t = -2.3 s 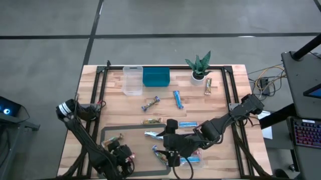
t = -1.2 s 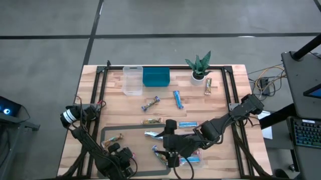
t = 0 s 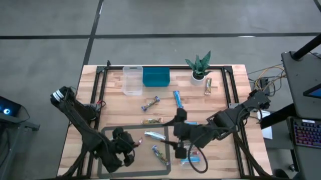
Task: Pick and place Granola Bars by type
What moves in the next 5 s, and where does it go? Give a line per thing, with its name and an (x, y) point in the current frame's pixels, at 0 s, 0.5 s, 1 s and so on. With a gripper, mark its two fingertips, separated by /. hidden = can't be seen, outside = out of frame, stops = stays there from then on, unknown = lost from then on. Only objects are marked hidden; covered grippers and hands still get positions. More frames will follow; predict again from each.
blue and pink granola bar: (136, 146) (143, 136) (150, 127) (155, 121) (160, 120) (162, 120) (165, 119) (168, 118) (172, 117) (181, 126) (184, 131)
robot's left gripper: (137, 144)/(138, 144) (147, 133)/(147, 133) (153, 123)/(153, 123) (158, 118)/(158, 118) (165, 118)/(165, 119) (165, 118)/(165, 119) (165, 119)/(166, 120) (164, 118)/(165, 122) (158, 114)/(159, 123) (152, 113)/(152, 122) (139, 107)/(139, 115)
robot's right gripper: (161, 140)/(162, 126) (162, 134)/(164, 121) (161, 130)/(164, 116) (160, 128)/(163, 115) (160, 127)/(163, 114) (160, 125)/(162, 116) (161, 122)/(161, 119) (161, 121)/(161, 120) (169, 119)/(169, 118) (184, 129)/(184, 129) (186, 140)/(186, 139)

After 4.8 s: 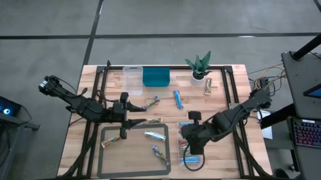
blue and pink granola bar: (184, 131) hidden hidden hidden hidden hidden (190, 156) stops
robot's left gripper: (146, 110)/(146, 119) (135, 106)/(135, 113) stops
robot's right gripper: (186, 135)/(185, 134) (189, 142)/(189, 141) (189, 145)/(189, 145) (192, 150)/(192, 150) (193, 152)/(192, 150) (189, 150)/(188, 144) (174, 139)/(175, 131) (173, 137)/(176, 127) (169, 133)/(175, 123) (164, 121)/(174, 114) (171, 104)/(182, 102)

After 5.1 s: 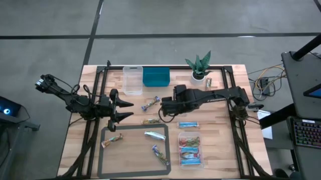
robot's right gripper: (172, 100)/(183, 99) (186, 90)/(198, 89) (204, 90)/(215, 90) (205, 86)/(216, 86) (205, 84)/(215, 84) (206, 86)/(216, 86) (205, 88)/(214, 88) (204, 90)/(213, 90) (204, 90)/(211, 91) (206, 91)/(210, 91) (208, 92)/(209, 92)

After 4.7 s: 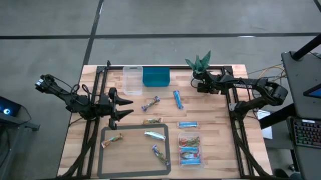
brown and silver granola bar: (208, 86) (208, 86) (205, 88) (200, 91) stops
robot's right gripper: (206, 91)/(209, 91) (208, 92)/(208, 92) (208, 90)/(208, 90) (208, 91)/(208, 91) (207, 92)/(207, 92) (205, 95)/(206, 95) (199, 95)/(200, 90) (201, 97)/(200, 90) (204, 98)/(202, 92) (202, 99)/(200, 93) (196, 96)/(194, 91)

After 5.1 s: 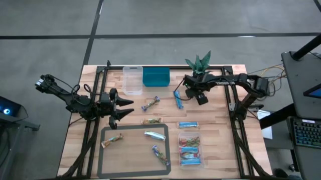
brown and silver granola bar: (200, 93) (200, 93) (200, 93) (200, 92) (198, 92) hidden hidden hidden hidden hidden (168, 107)
robot's left gripper: (134, 102)/(134, 109) (134, 102)/(134, 109) (134, 102)/(134, 108) (134, 102)/(134, 108) (134, 102)/(134, 109) (133, 99)/(133, 106) (132, 98)/(133, 105) (132, 97)/(133, 104) (139, 97)/(141, 103) (151, 99)/(152, 106) (161, 103)/(161, 111)
robot's right gripper: (196, 95)/(194, 91) (197, 95)/(195, 91) (195, 94)/(195, 94) (195, 93)/(195, 93) (193, 92)/(193, 92) (186, 96)/(186, 96) (185, 98)/(185, 98) (180, 98)/(180, 98) (176, 97)/(176, 97) (170, 101)/(170, 101) (169, 105)/(169, 105)

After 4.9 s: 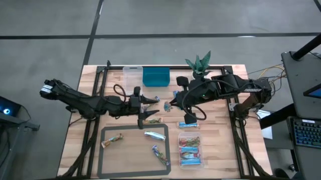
brown and silver granola bar: (168, 107) (168, 107) (167, 107) (167, 107) (167, 106) (161, 94) (151, 77) (139, 71) (135, 72) (133, 81) hidden
robot's left gripper: (158, 102)/(159, 110) (166, 105)/(167, 113) (169, 103)/(170, 111) (170, 106)/(170, 107) (170, 106)/(170, 106) (166, 96)/(166, 96) (152, 78)/(152, 78) (136, 74)/(136, 75) (131, 73)/(131, 73) (129, 83)/(129, 84) (132, 86)/(132, 86)
robot's right gripper: (169, 104)/(169, 104) (169, 106)/(169, 106) (169, 106)/(169, 106) (169, 105)/(169, 105) (171, 103)/(170, 99) (179, 100)/(179, 93) (182, 100)/(182, 94) (182, 105)/(181, 100) (181, 112)/(181, 106) (179, 114)/(180, 109) (178, 114)/(179, 109)

